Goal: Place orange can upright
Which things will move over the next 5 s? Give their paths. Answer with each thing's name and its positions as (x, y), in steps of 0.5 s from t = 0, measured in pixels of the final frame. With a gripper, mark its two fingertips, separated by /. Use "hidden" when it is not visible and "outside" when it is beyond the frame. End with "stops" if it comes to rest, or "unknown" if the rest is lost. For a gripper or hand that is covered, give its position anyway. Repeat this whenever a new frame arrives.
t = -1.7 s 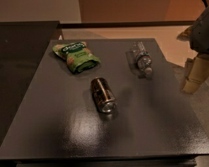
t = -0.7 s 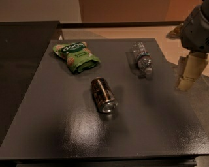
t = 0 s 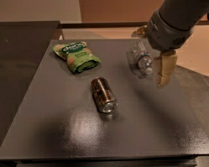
orange soda can: (104, 95) (104, 95) (104, 95) (104, 95) (104, 95) (104, 95) (104, 95) (104, 95) (104, 95) (100, 91) (93, 81)
robot gripper: (132, 36)/(161, 86) (113, 45)/(152, 86) (95, 54)/(143, 86) (87, 71)/(143, 86) (84, 83)/(140, 89) (81, 90)/(136, 90) (80, 93)/(129, 91) (86, 95)/(120, 94) (90, 94)/(115, 94) (87, 89)/(111, 89) (80, 78)/(104, 79)

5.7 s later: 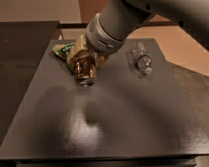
orange soda can: (84, 67) (85, 65) (87, 63) (90, 60) (93, 57) (98, 57) (107, 58) (107, 58) (104, 59) (105, 64) (105, 69)
robot gripper: (70, 63)/(95, 66) (71, 62)/(96, 64) (73, 61)/(95, 60) (76, 60)/(93, 54) (79, 58)/(92, 51) (85, 59)/(96, 50) (97, 61)/(104, 49) (96, 61)/(104, 49) (94, 63)/(103, 49) (95, 68)/(104, 55) (96, 73)/(104, 60)

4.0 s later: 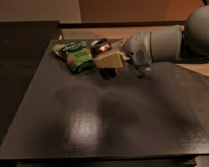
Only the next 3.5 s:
orange soda can: (104, 59) (105, 64) (105, 69) (107, 74) (109, 77) (109, 79) (111, 81) (113, 83)
robot gripper: (94, 63)/(103, 49) (95, 68)/(104, 55) (96, 73)/(104, 60) (98, 77)/(106, 64) (100, 80)/(109, 67) (101, 82)/(110, 68) (100, 89)/(116, 66) (98, 95)/(121, 63)

